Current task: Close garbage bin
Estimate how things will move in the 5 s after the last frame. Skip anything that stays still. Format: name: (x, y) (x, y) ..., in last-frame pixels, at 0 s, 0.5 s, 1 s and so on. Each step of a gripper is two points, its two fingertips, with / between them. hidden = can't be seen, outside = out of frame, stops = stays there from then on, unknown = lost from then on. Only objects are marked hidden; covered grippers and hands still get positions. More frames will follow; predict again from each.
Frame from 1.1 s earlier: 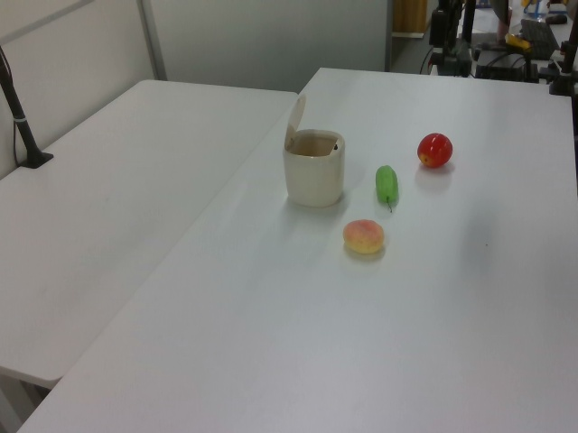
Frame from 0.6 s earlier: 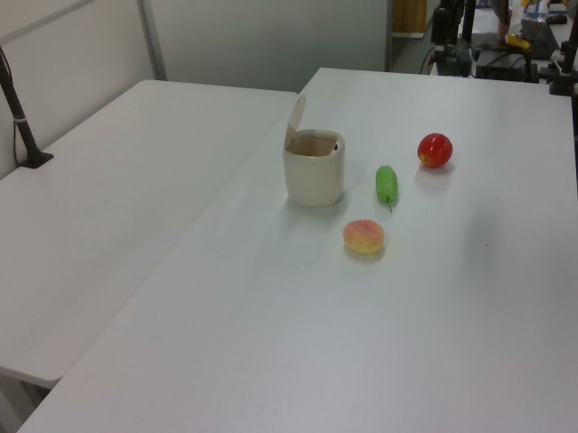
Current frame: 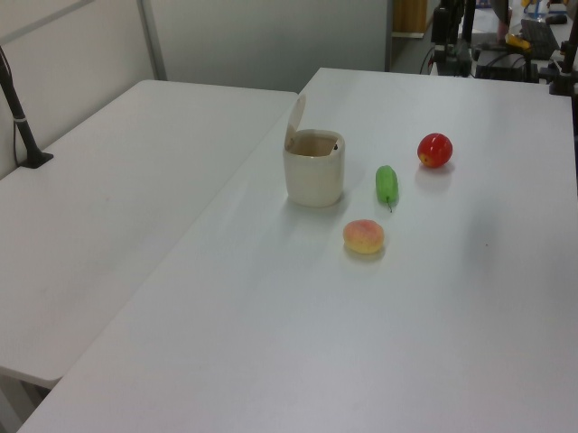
cream garbage bin lid: (295, 122) (295, 122) (295, 122) (295, 122) (295, 122) (295, 122) (295, 122) (295, 122) (298, 125) (306, 133) (310, 138)
gripper: (451, 45)/(440, 62) (451, 46)/(440, 62) (450, 59)/(447, 64) (446, 66)/(446, 66) (384, 61)/(384, 61) (324, 65)/(324, 65) (296, 76)/(296, 76) (289, 89)/(289, 89) (298, 96)/(298, 96) (316, 116)/(316, 116) (327, 129)/(327, 129)

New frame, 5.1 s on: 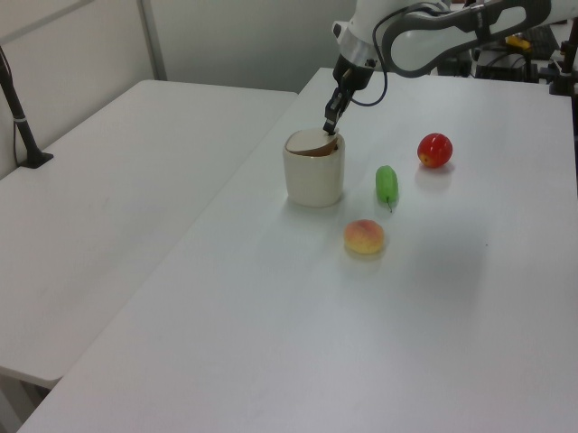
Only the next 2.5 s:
gripper: (328, 131)/(328, 131) (330, 141)/(330, 141) (330, 142)/(330, 142) (338, 123)/(337, 123) (402, 96)/(402, 97) (441, 76)/(441, 76)

